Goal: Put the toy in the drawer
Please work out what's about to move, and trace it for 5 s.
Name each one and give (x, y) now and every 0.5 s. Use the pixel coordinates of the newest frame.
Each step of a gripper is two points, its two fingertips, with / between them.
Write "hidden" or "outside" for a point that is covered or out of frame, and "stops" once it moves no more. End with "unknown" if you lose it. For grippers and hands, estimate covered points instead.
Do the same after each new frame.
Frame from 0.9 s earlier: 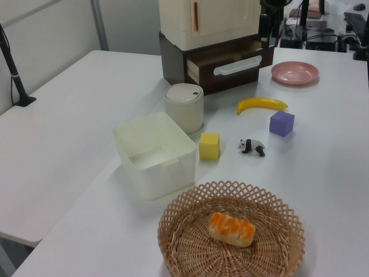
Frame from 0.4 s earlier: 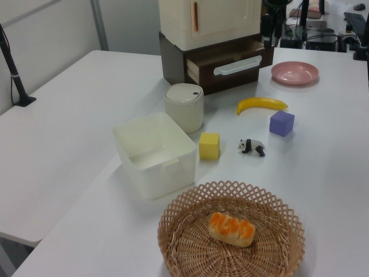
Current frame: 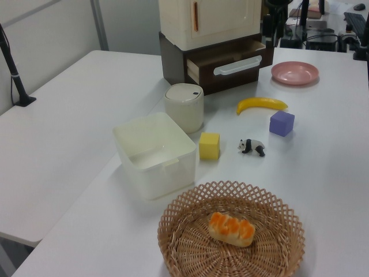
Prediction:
toy panda: (251, 147) (251, 147) (251, 147) (251, 147) (251, 147) (251, 147) (251, 147) (251, 147) (252, 145) (247, 104) (247, 48)
gripper: (279, 38)/(269, 49) (281, 39)/(271, 49) (282, 40)/(272, 50) (278, 37)/(268, 46) (277, 39)/(267, 50) (266, 76)/(259, 88) (254, 122)/(252, 135) (256, 141)/(255, 151) (255, 145)/(254, 152) (249, 104)/(248, 110) (251, 50)/(248, 54)

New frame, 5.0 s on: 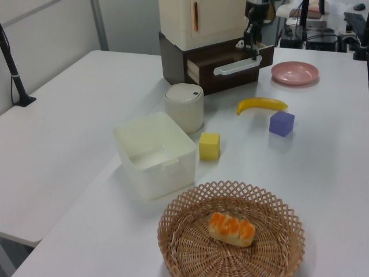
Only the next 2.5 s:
toy panda: (247, 48) (239, 46) (234, 49) (231, 57) stops
gripper: (251, 50)/(248, 54) (243, 44)/(237, 48) (238, 53)/(232, 56) (239, 54)/(230, 59) (238, 50)/(229, 56) (257, 48)/(246, 59)

